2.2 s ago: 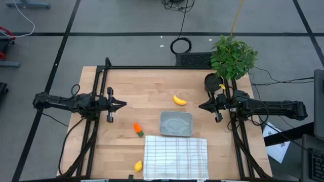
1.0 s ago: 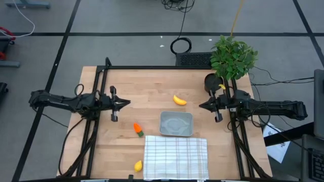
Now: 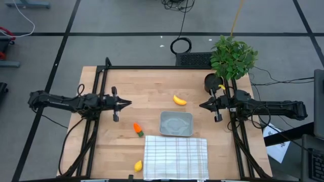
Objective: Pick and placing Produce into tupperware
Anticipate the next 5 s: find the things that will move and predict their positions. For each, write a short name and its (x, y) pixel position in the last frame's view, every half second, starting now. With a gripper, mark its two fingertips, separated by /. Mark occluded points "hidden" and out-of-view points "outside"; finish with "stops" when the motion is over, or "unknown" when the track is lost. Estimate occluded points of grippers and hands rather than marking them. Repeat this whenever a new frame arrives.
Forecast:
robot's left gripper: (132, 102)/(132, 103) (135, 108)/(134, 109) (139, 112)/(139, 114) (140, 110)/(139, 111) (143, 111)/(142, 112) (144, 112)/(143, 113) (145, 115)/(145, 116) (142, 119)/(141, 120) stops

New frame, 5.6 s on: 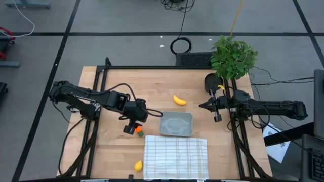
robot's left gripper: (145, 117)/(142, 125) (147, 119)/(142, 129) (144, 123)/(138, 131) (143, 128)/(137, 136) (141, 128)/(134, 135) (142, 126)/(136, 133) (142, 128)/(136, 134) (141, 129)/(138, 133) (144, 126)/(140, 130) (146, 122)/(142, 127) (148, 116)/(145, 121)

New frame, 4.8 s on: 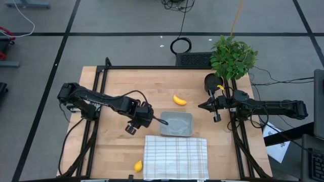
orange toy carrot: hidden (150, 113) (154, 111) (158, 109) (165, 109) (172, 110) (177, 113) (177, 120) (177, 125) (177, 126) hidden
robot's left gripper: (146, 119)/(143, 124) (152, 111)/(150, 116) (157, 106)/(157, 112) (159, 106)/(158, 112) (169, 107)/(169, 113) (178, 106)/(178, 111) (178, 114)/(176, 119) (179, 119)/(178, 124) (178, 120)/(176, 125) (180, 123)/(178, 128) (179, 122)/(177, 127)

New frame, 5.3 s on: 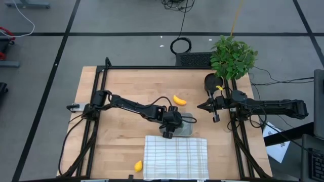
robot's left gripper: (178, 122)/(177, 127) (178, 120)/(178, 126) (176, 119)/(176, 125) (176, 121)/(176, 126) (176, 121)/(176, 129) (179, 119)/(178, 127) (173, 111)/(173, 112) (174, 113)/(174, 113) (174, 106)/(174, 106) (164, 95)/(164, 95) (154, 98)/(154, 98)

